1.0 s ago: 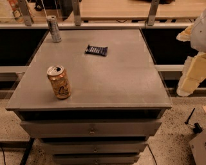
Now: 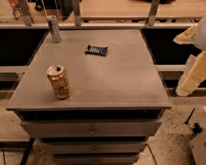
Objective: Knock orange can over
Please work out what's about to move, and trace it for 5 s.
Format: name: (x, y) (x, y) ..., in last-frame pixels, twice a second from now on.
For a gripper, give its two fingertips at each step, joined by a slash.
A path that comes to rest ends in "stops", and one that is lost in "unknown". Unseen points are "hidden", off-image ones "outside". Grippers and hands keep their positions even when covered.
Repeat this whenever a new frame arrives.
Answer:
robot gripper: (180, 92)/(174, 40) (163, 87)/(157, 37) (144, 78)/(140, 30) (131, 76)/(131, 27) (118, 74)/(123, 25) (107, 72)/(115, 25) (99, 72)/(108, 30) (91, 74)/(100, 35) (85, 80)/(90, 42) (76, 88)/(77, 51) (66, 95)/(67, 58)

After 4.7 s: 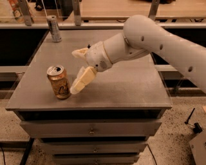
orange soda can: (60, 82) (59, 83) (58, 83) (59, 77) (60, 70) (64, 61) (67, 58) (70, 65) (78, 67) (82, 68) (80, 75)
robot gripper: (73, 91)/(73, 53) (63, 97)/(64, 61) (52, 102)/(55, 68) (51, 91)/(53, 65) (50, 80)/(52, 62) (52, 67)/(54, 55) (57, 67)/(58, 54) (62, 76)/(63, 62) (72, 79)/(71, 65) (79, 79)/(76, 62) (80, 85)/(76, 57)

